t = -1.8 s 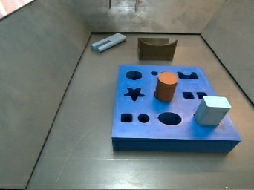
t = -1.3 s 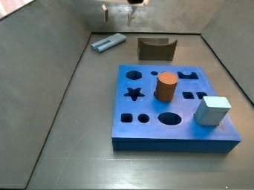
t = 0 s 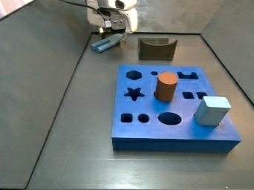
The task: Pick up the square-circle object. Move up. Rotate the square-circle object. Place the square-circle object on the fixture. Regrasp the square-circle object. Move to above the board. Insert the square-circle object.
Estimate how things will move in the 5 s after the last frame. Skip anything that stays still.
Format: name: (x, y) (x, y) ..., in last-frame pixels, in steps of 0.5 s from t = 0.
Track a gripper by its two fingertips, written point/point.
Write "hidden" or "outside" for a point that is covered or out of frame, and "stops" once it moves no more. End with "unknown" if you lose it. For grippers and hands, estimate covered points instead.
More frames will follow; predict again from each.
light blue two-pronged square-circle peg: (109, 42) (110, 43) (110, 43) (110, 37) (111, 30) (111, 23) (111, 21) stops
gripper: (122, 47)/(105, 43) (117, 46)/(109, 44) (116, 46)/(109, 44) (117, 45)/(110, 43) (117, 34)/(110, 32) (119, 27)/(111, 25) (118, 24)/(111, 22) (116, 24)/(112, 22) (114, 25)/(114, 21) (113, 25)/(115, 21) (111, 24)/(117, 22)

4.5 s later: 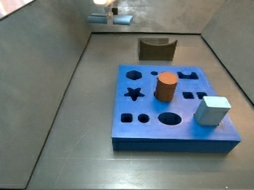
light blue two-pronged square-circle peg: (111, 19) (112, 19) (113, 20) (113, 20) (113, 20) (112, 29) (113, 40) (113, 42) (114, 44) stops
gripper: (113, 25)/(115, 21) (111, 24)/(117, 22) (110, 24)/(118, 22) (109, 24)/(119, 22) (109, 23)/(119, 23) (109, 32)/(119, 32) (109, 43)/(119, 43) (105, 47)/(125, 46) (104, 35)/(126, 34) (103, 22)/(125, 21) (103, 27)/(124, 23)

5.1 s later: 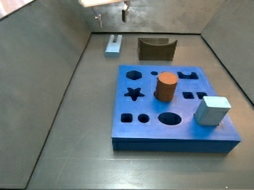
gripper: (104, 27)/(124, 23) (106, 28)/(121, 22) (109, 29)/(118, 22) (113, 29)/(115, 22) (117, 29)/(111, 22) (120, 28)/(108, 23) (123, 27)/(105, 24) (125, 26)/(103, 25) (125, 25)/(102, 26) (124, 36)/(103, 36) (124, 45)/(104, 45)

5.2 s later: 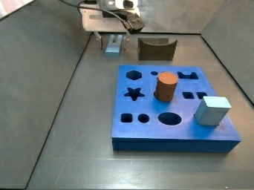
light blue two-pronged square-circle peg: (114, 46) (113, 39) (113, 31) (112, 18) (114, 8) (121, 4) (128, 0) (139, 0) (150, 1) (158, 1) (160, 2)
gripper: (124, 48)/(104, 48) (119, 46)/(110, 46) (119, 34)/(110, 35) (120, 21)/(109, 22) (119, 7)/(108, 7) outside outside outside (155, 3)/(143, 4) (167, 5)/(154, 6) (169, 5)/(156, 6)

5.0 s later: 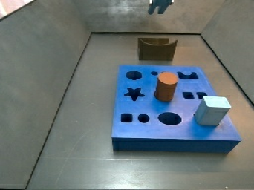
light blue two-pronged square-circle peg: (160, 2) (161, 15) (159, 36) (160, 39) (158, 41) stops
gripper: (169, 5)/(156, 6) (166, 21)/(154, 21) (164, 41)/(154, 40) (164, 42)/(154, 42) (174, 34)/(149, 33) (178, 13)/(151, 13) (167, 12)/(140, 11) (151, 12)/(124, 10) (137, 39)/(111, 35) (136, 44)/(114, 36) (133, 46)/(117, 31)

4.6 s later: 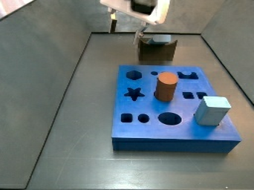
light blue two-pronged square-circle peg: (158, 42) (158, 42) (158, 42) (158, 42) (158, 42) (158, 42) (158, 42) (158, 42) (158, 42) (158, 42) (156, 34)
gripper: (135, 45)/(114, 35) (133, 46)/(118, 30) (131, 46)/(123, 26) (126, 46)/(127, 20) (124, 46)/(127, 20) (124, 46)/(126, 20) (131, 45)/(131, 19) (141, 46)/(141, 20) (149, 46)/(149, 20) (155, 46)/(155, 20) (158, 38)/(158, 27)

